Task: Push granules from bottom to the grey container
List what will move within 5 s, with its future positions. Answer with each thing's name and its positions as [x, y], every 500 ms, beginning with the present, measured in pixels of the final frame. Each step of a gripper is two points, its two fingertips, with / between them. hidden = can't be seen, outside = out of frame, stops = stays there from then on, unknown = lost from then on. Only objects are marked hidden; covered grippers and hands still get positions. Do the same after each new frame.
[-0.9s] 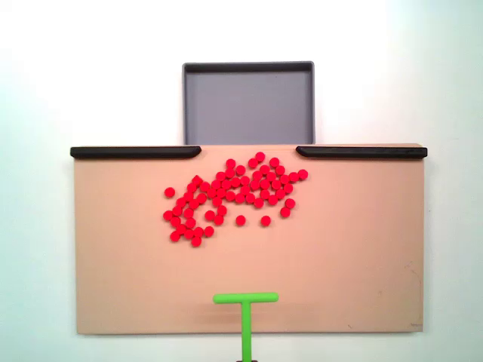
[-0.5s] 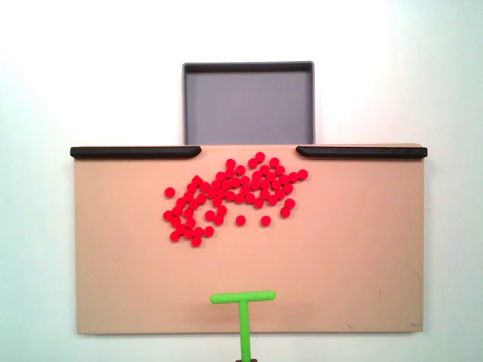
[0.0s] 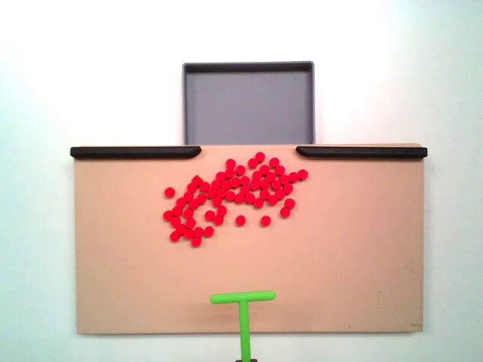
green T-shaped pusher with brown handle: [244, 336] [244, 336] [244, 336] [252, 336] [244, 336] [227, 338] [211, 340] [208, 330] [203, 321] [202, 314] [202, 306]
black robot gripper: outside outside outside outside outside outside outside [192, 360]/[221, 360] [187, 352]/[217, 354] [186, 345]/[215, 346] [187, 337]/[217, 337]

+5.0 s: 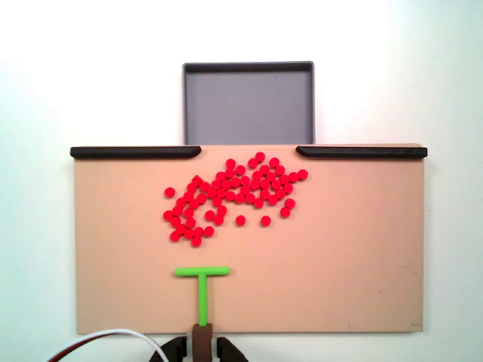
green T-shaped pusher with brown handle: [202, 306] [206, 296] [206, 287] [209, 273] [211, 260] [216, 245] [218, 277] [236, 312] [244, 317] stops
black robot gripper: [187, 337]/[217, 337] [191, 326]/[220, 327] [191, 315]/[220, 316] [193, 301]/[223, 302] [196, 287]/[225, 289] [200, 272]/[229, 275] [200, 309]/[232, 311] [218, 348]/[252, 350] [226, 350]/[260, 353] stops

